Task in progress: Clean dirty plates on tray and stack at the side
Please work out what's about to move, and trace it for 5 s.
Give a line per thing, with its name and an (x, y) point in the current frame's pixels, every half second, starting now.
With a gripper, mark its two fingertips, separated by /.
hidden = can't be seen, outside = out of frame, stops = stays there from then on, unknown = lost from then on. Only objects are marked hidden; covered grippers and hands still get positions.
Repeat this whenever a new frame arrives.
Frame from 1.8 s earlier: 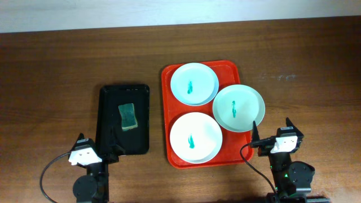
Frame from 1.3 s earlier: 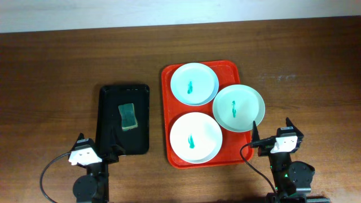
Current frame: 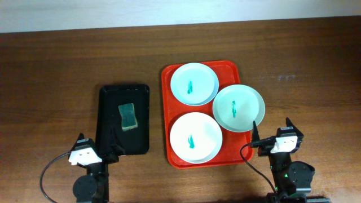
robot's left gripper: (82, 134)/(111, 127) (82, 134)/(111, 127) (99, 129)/(127, 129) (98, 121)/(129, 126) (104, 114)/(131, 109) (122, 125)/(132, 123) (125, 128)/(129, 128) (119, 126)/(126, 124) (121, 113)/(123, 113) (122, 127)/(131, 126) (123, 128)/(128, 127)
robot's right gripper: (255, 122)/(285, 119) (255, 122)/(285, 119) (252, 123)/(282, 118) (241, 133)/(268, 118) (240, 134)/(265, 127) (236, 141)/(252, 142) (237, 154)/(248, 155) (232, 161)/(248, 164) (226, 148)/(244, 155) (233, 150)/(252, 158) (233, 151)/(253, 159)

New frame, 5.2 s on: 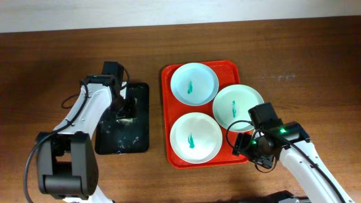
green and yellow sponge: (126, 112) (126, 120) (126, 122) (126, 125) (125, 126) (123, 112) (137, 112) (136, 111) (152, 115) (186, 134) (192, 136)
robot's left gripper: (117, 118)/(133, 116) (127, 123)/(127, 123) (120, 108)/(132, 107) (118, 110)/(132, 109) (125, 127)/(129, 126) (125, 107)/(125, 107) (140, 106)/(140, 106) (140, 105)/(140, 105) (160, 106)/(160, 106) (201, 133)/(201, 133) (185, 132)/(185, 132)
robot's right gripper: (233, 152)/(253, 160) (232, 151)/(255, 161) (231, 156)/(257, 166) (233, 155)/(253, 163) (233, 160)/(255, 168) (224, 145)/(237, 147) (222, 138)/(222, 138) (225, 140)/(225, 140) stops

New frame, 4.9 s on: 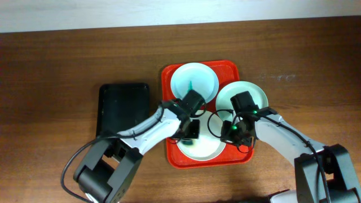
green and yellow sponge: (188, 138) (206, 127) (209, 136) (192, 131) (159, 120) (123, 110) (122, 115) (121, 121) (121, 124) stops
white plate: (201, 136) (204, 132) (201, 136) (200, 136) (200, 135) (193, 130) (173, 117) (153, 104) (133, 104) (120, 110) (117, 100)
pale green plate: (242, 104) (245, 100) (245, 100) (248, 100) stops
robot's left gripper: (190, 136)/(190, 136) (210, 125)/(210, 125) (209, 135)/(209, 135) (180, 125)/(180, 125) (171, 112)/(171, 112) (117, 114)/(117, 114) (108, 119)/(127, 113) (64, 117)/(96, 102) stops
robot's right gripper: (225, 140)/(225, 141) (227, 141)/(227, 141) (225, 141)/(225, 141) (223, 140)/(224, 140) (225, 141)/(225, 141) (225, 141)/(225, 141) (225, 139)/(225, 139) (212, 105)/(212, 105) (149, 100)/(150, 99) (147, 94)/(147, 94) (146, 89)/(146, 89)

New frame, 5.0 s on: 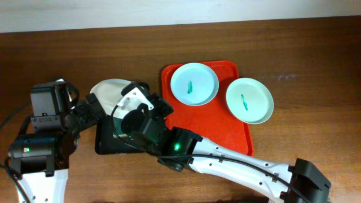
white plate: (117, 100) (119, 100) (120, 100) (138, 115) (162, 112) (232, 113) (315, 117) (309, 124) (307, 127) stops
robot's right gripper: (146, 89)/(146, 89) (147, 89)/(147, 88) (147, 89)/(147, 89) (165, 106)/(165, 106) (187, 111)/(188, 111) (264, 103)/(264, 103) (335, 137)/(335, 137) (313, 135)/(320, 150) (239, 107)/(251, 108) (224, 116)/(226, 115) (192, 127)/(202, 124)

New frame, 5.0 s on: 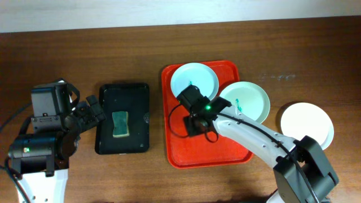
pale green plate: (245, 104) (243, 105) (212, 129) stops
robot's left gripper: (63, 120)/(96, 104) (63, 120)/(96, 104) (63, 120)/(96, 104) (64, 120)/(96, 104) (92, 120)/(113, 112) (120, 128)/(121, 128) (115, 125)/(123, 124) (122, 121)/(122, 121) (117, 127)/(127, 126) (125, 133)/(125, 133) (120, 118)/(127, 117)
robot's right gripper: (192, 127)/(202, 124) (222, 113)/(225, 113) (186, 129)/(191, 129) (214, 125)/(222, 124) (230, 135)/(238, 137) (228, 150)/(236, 152) (225, 145)/(232, 147) (224, 145)/(233, 148) (228, 144)/(236, 147) (236, 137)/(241, 140) (242, 143)/(250, 147)

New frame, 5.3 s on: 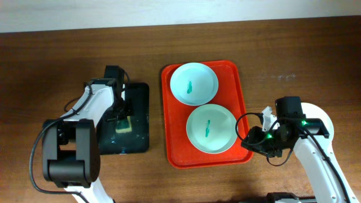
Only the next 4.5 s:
green and yellow sponge: (123, 122) (123, 125) (123, 128) (132, 117) (159, 109) (177, 117) (192, 127) (198, 132) (203, 136) (204, 129)
robot's left gripper: (123, 119)/(123, 119) (114, 120)/(125, 119) (125, 127)/(125, 127) (129, 110)/(129, 110) (157, 103)/(157, 103) (212, 128)/(212, 128) (189, 123)/(189, 123) (217, 123)/(217, 123) (203, 133)/(203, 133) (195, 120)/(195, 120)
robot's right gripper: (242, 145)/(251, 148) (243, 145)/(253, 148) (242, 145)/(253, 148) (239, 132)/(247, 134) (235, 132)/(235, 132) (235, 133)/(235, 133) (232, 134)/(233, 134) stops

